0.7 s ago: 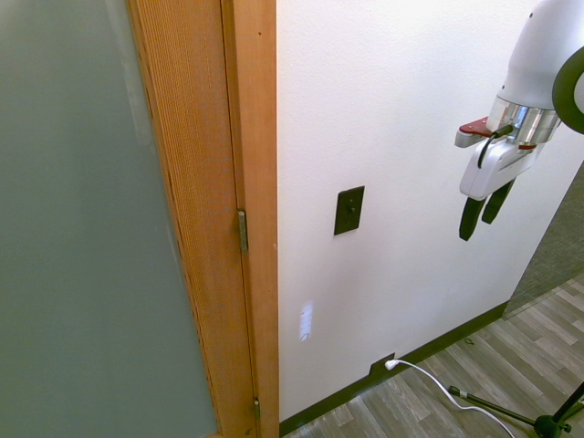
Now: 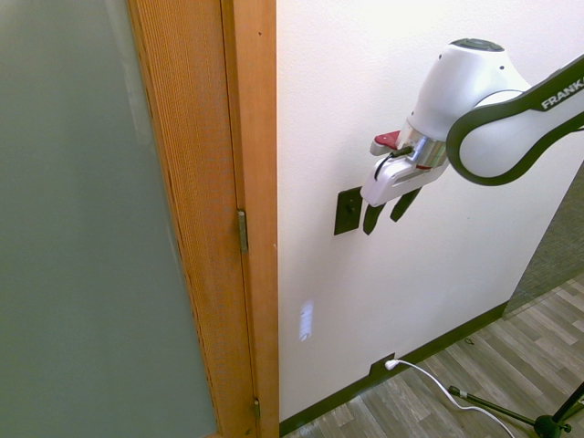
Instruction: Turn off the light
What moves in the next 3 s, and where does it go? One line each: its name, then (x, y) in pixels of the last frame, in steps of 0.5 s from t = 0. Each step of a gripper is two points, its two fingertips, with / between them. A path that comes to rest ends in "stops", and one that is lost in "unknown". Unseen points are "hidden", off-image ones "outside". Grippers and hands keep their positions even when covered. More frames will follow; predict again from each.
robot gripper: (368, 235)/(393, 221) (349, 220)/(378, 209) (342, 216)/(367, 207) (348, 215)/(359, 210) (350, 216)/(357, 213) (350, 218)/(355, 216) (350, 220)/(354, 218)

